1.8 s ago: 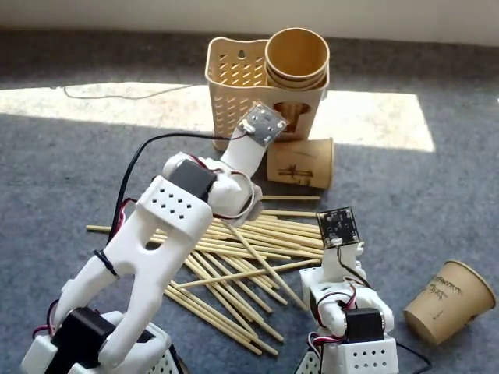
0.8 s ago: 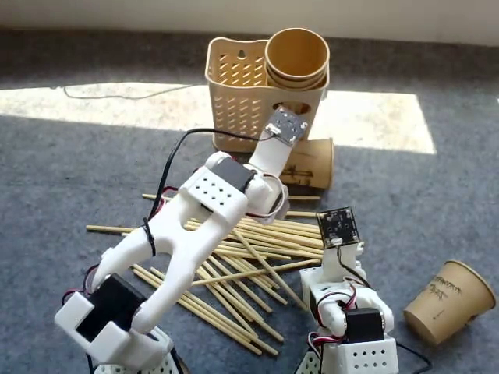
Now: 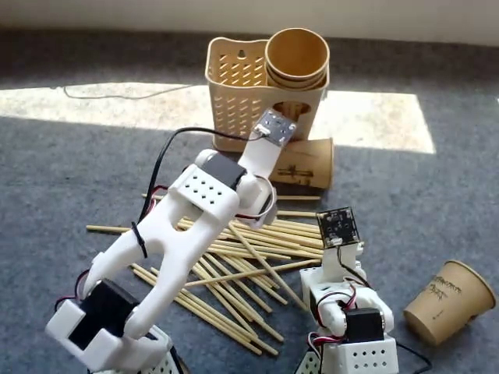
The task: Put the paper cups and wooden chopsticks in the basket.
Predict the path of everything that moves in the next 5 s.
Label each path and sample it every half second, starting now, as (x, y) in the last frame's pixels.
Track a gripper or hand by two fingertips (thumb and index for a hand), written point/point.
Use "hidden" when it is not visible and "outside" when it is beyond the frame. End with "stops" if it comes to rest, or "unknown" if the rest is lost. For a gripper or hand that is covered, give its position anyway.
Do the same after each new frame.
left gripper: (240, 210)/(249, 215) (241, 209)/(250, 213) (241, 209)/(250, 213) (241, 209)/(250, 213) (241, 209)/(250, 213) (241, 209)/(250, 213) (241, 209)/(250, 213) (241, 209)/(250, 213) (241, 209)/(250, 213) (241, 209)/(250, 213) (228, 201)/(237, 206)
right gripper: (329, 270)/(338, 269) (329, 270)/(338, 269) (329, 270)/(338, 269) (329, 270)/(338, 269) (329, 270)/(338, 269) (329, 270)/(338, 269) (349, 268)/(360, 269) (383, 266)/(395, 268) (417, 264)/(430, 268) (447, 291)/(464, 306) (447, 307)/(472, 335)

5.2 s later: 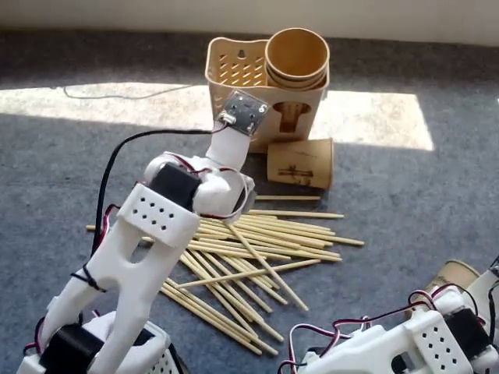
brown paper cup: (450, 302) (458, 293) (460, 290) (462, 283) (463, 281) (462, 281) (462, 282) (461, 282) (464, 265) (476, 191) (440, 116)
left gripper: (219, 196)/(228, 200) (207, 200)/(217, 204) (207, 200)/(217, 204) (207, 200)/(217, 204) (207, 201)/(216, 205) (206, 203)/(215, 207) (206, 204)/(215, 208) (206, 205)/(215, 209) (206, 205)/(215, 209) (196, 199)/(205, 203) (140, 188)/(149, 190)
right gripper: (440, 305)/(469, 337) (435, 300)/(469, 335) (438, 294)/(474, 327) (438, 279)/(476, 313) (438, 273)/(477, 309) (438, 273)/(477, 311) (440, 273)/(475, 308) (441, 274)/(472, 303) (445, 257)/(476, 283) (454, 187)/(491, 206) (412, 119)/(458, 130)

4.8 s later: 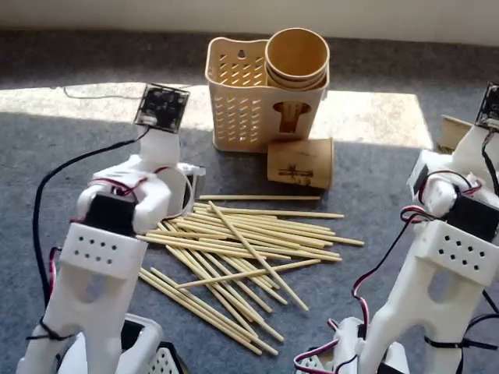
brown paper cup: (465, 152) (403, 62) (328, 27) (311, 27) (314, 25) (281, 33) (237, 43) (201, 52) (198, 53) (194, 54) (193, 54)
left gripper: (166, 182)/(175, 184) (101, 199)/(110, 198) (106, 208)/(115, 207) stops
right gripper: (441, 148)/(482, 164) (368, 76)/(423, 79) (297, 33)/(351, 33) (282, 28)/(335, 29) (282, 28)/(336, 32) (280, 37)/(340, 42) (277, 49)/(342, 54) (277, 68)/(345, 73) (292, 114)/(347, 116) (307, 161)/(349, 160) (292, 174)/(332, 166)

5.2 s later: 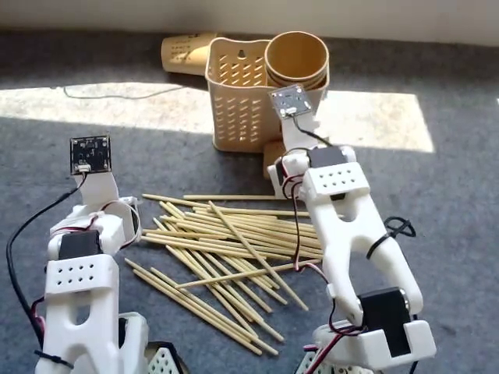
brown paper cup: (296, 164) (276, 164) (257, 165) (249, 165) (249, 165) (243, 163) (255, 159) (287, 98) (307, 55) (301, 61) (297, 66)
right gripper: (282, 175)/(323, 165) (265, 179)/(299, 163) (248, 182)/(276, 161) (250, 188)/(279, 160) (251, 192)/(278, 157) (236, 186)/(263, 151) (240, 181)/(270, 145) (264, 124)/(306, 89) (282, 78)/(330, 47) (282, 66)/(328, 43) (283, 57)/(327, 44)

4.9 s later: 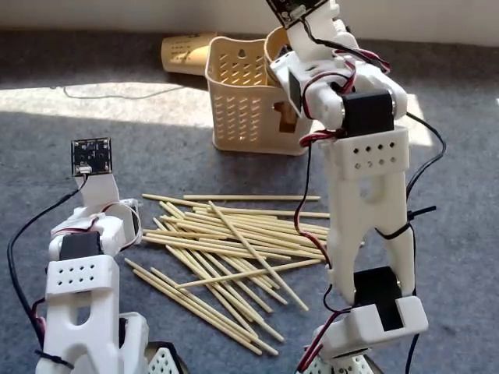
brown paper cup: (193, 54) (193, 54) (193, 54) (193, 54) (193, 54) (193, 54) (193, 54) (193, 54) (210, 72) (203, 76) (161, 168)
left gripper: (108, 212)/(117, 211) (105, 210)/(115, 209) (106, 210)/(115, 210) (115, 223)/(124, 223) (126, 243)/(135, 244) (136, 259)/(144, 260) stops
right gripper: (283, 56)/(326, 41) (297, 85)/(336, 73) (321, 117)/(350, 107) (331, 152)/(355, 146) (331, 194)/(350, 191) (333, 229)/(348, 227) (342, 230)/(353, 229) (344, 230)/(354, 230) (344, 230)/(354, 230) (344, 230)/(354, 230) (334, 228)/(344, 228)
hand on the left: outside outside outside outside outside (23, 224)/(37, 225) (129, 137)/(139, 95) (158, 124)/(163, 49) (179, 117)/(193, 64) (191, 102)/(176, 72) (131, 178)/(129, 150)

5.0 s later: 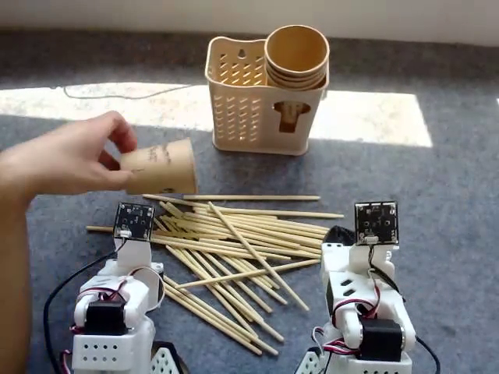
brown paper cup: (161, 168) (213, 171) (213, 164) stops
right gripper: (334, 228)/(344, 228) (325, 226)/(334, 226) (326, 223)/(335, 223) (327, 220)/(337, 220) (331, 221)/(341, 221) (336, 224)/(347, 223) (341, 228)/(352, 226) (338, 230)/(349, 228) (332, 231)/(343, 229) (333, 229)/(343, 227) (334, 227)/(345, 224)

